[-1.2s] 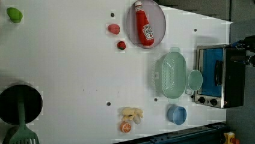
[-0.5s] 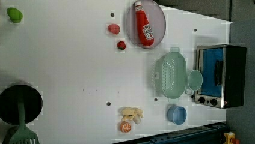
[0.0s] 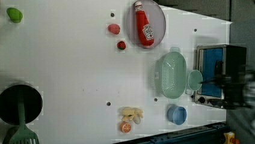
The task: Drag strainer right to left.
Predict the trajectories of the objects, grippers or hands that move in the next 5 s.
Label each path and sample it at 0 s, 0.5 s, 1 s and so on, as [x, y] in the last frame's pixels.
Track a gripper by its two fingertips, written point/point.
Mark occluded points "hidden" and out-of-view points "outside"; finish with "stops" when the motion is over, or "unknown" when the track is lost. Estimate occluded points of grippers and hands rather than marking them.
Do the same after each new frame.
green oval strainer: [171, 75] [171, 75] [171, 75] [169, 75] [163, 73] [156, 73] [150, 74] [139, 72] [122, 72] [112, 73] [103, 73]
black two-finger gripper: [200, 83]/[208, 101] [170, 79]/[175, 95] [163, 69]/[166, 86] [161, 70]/[160, 88] [156, 69]/[154, 87] [148, 69]/[147, 88] [141, 69]/[140, 89] [128, 65]/[125, 85] [109, 66]/[109, 88] [97, 67]/[97, 88] [87, 67]/[86, 88]

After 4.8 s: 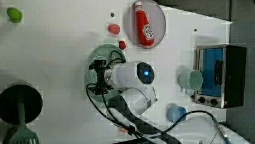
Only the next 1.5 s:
green oval strainer: [106, 73] [100, 73] [97, 74] [97, 74]
black two-finger gripper: [90, 66]/[88, 88] [83, 69]/[84, 90] [95, 66]/[99, 88] [154, 36]/[159, 61]

